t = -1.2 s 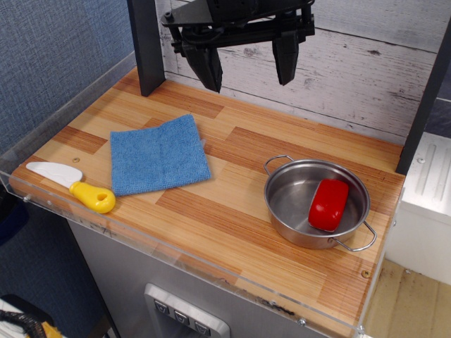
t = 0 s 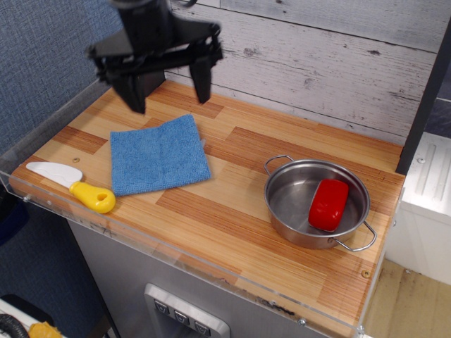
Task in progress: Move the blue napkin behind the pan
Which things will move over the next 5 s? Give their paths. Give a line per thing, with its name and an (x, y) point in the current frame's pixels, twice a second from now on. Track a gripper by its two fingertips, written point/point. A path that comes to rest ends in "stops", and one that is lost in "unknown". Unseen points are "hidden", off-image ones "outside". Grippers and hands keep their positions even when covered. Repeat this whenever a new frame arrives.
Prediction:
blue napkin: (158, 157) (158, 157) (158, 157) (159, 156) (160, 155) (168, 146) (220, 137) (251, 139) (269, 140) stops
black robot gripper: (141, 113)/(204, 103) (145, 131)/(201, 121) (149, 150)/(198, 139) (146, 160)/(194, 150) (144, 170)/(190, 161) (152, 162)/(198, 151) (204, 153)/(249, 142) (244, 149)/(291, 141) (268, 147)/(316, 141) (261, 117)/(312, 108) (249, 74)/(303, 58)

